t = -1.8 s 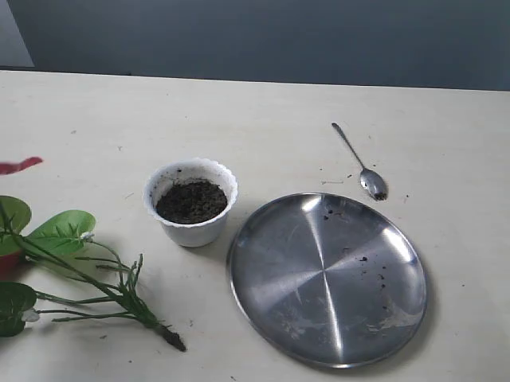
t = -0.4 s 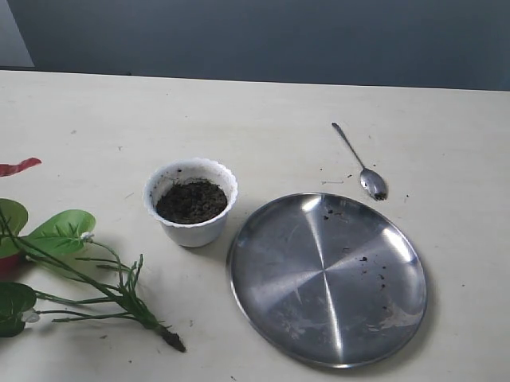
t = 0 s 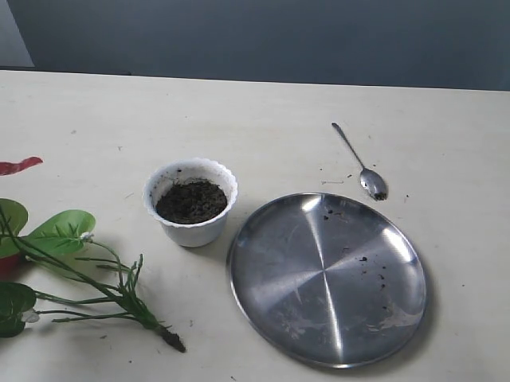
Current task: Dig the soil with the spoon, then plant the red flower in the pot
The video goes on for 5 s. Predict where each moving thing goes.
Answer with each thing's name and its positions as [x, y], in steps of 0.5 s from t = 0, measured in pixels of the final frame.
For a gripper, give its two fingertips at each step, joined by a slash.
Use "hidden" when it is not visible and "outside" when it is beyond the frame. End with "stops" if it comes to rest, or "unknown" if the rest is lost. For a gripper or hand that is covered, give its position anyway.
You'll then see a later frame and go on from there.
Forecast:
metal spoon: [362, 165] [362, 165] [362, 165] [362, 165] [362, 165] [362, 165] [362, 164] [342, 141] [238, 80] [143, 149] [150, 155]
robot's right gripper: outside outside outside [403, 31]/[403, 31] [362, 98]/[370, 94] [345, 137]/[365, 128] [349, 153]/[358, 148] [350, 129]/[351, 128] [206, 43]/[208, 43] [135, 139]/[136, 138] [145, 144]/[146, 143]

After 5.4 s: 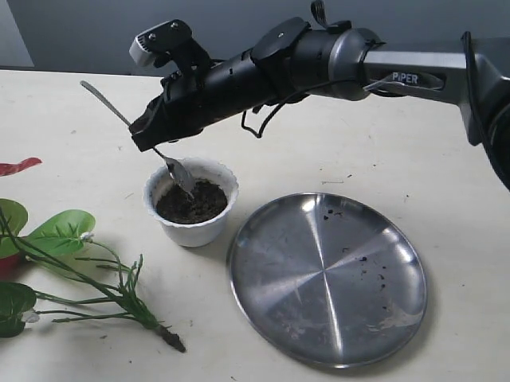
metal spoon: [146, 142] [148, 163] [196, 146] [324, 223] [335, 264] [335, 281] stops
red flower with green leaves: [52, 264] [52, 264] [52, 264] [52, 264] [52, 264] [52, 264] [52, 265] [52, 267] [52, 268] [50, 258] [95, 157]
robot's right gripper: [136, 131]/[137, 130] [131, 156]/[133, 154] [186, 117]/[187, 116] [301, 211]/[303, 210] [323, 241]/[327, 239] [291, 241]/[310, 231] [95, 287]/[122, 252] [59, 287]/[83, 252] [62, 297]/[85, 264] [78, 297]/[90, 279] [38, 203]/[39, 203]

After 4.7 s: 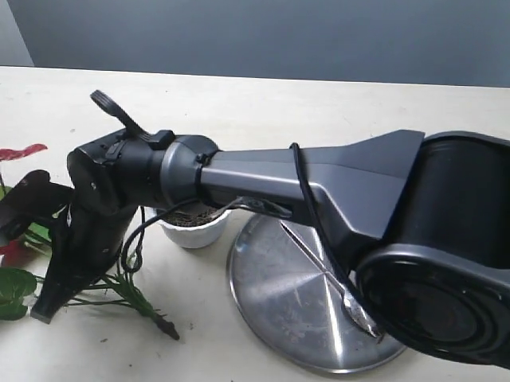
red flower with green leaves: [49, 251] [125, 95] [168, 47] [189, 73] [188, 101] [177, 108] [167, 115] [173, 113] [178, 110] [186, 107] [183, 110]
robot's right gripper: [77, 281]/[78, 280] [53, 101]/[54, 101] [219, 21]/[220, 21] [173, 90]/[174, 89] [164, 135]/[164, 134] [152, 158]/[153, 158] [159, 164]/[160, 164] [160, 161]/[161, 160] [169, 159]/[170, 158] [169, 184]/[180, 171] [178, 186]/[189, 173]

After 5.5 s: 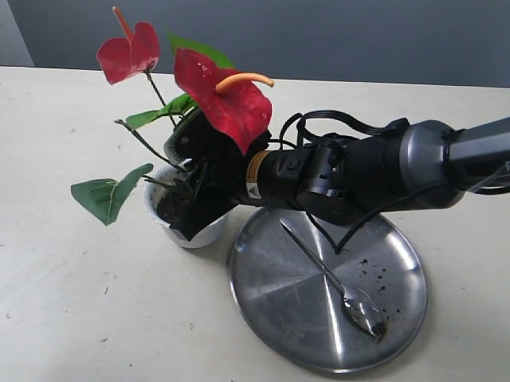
red flower with green leaves: [179, 114] [183, 110] [187, 105] [191, 103] [194, 101] [196, 99] stops
robot's right gripper: [182, 183]/[193, 170] [187, 182]/[199, 169] [189, 184]/[201, 170] [191, 183]/[204, 170] [193, 182]/[207, 167] [191, 186]/[217, 158] [202, 198]/[229, 168] [278, 240]/[285, 231] [412, 278]/[421, 268] [418, 273]/[427, 264] [480, 138]/[492, 133]

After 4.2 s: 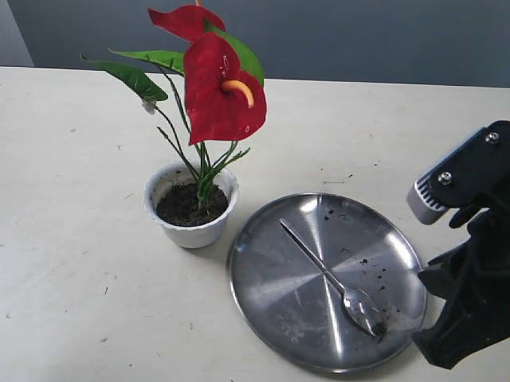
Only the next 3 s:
robot's right gripper: [430, 282]/[439, 273] [404, 236]/[413, 227] outside outside outside stops

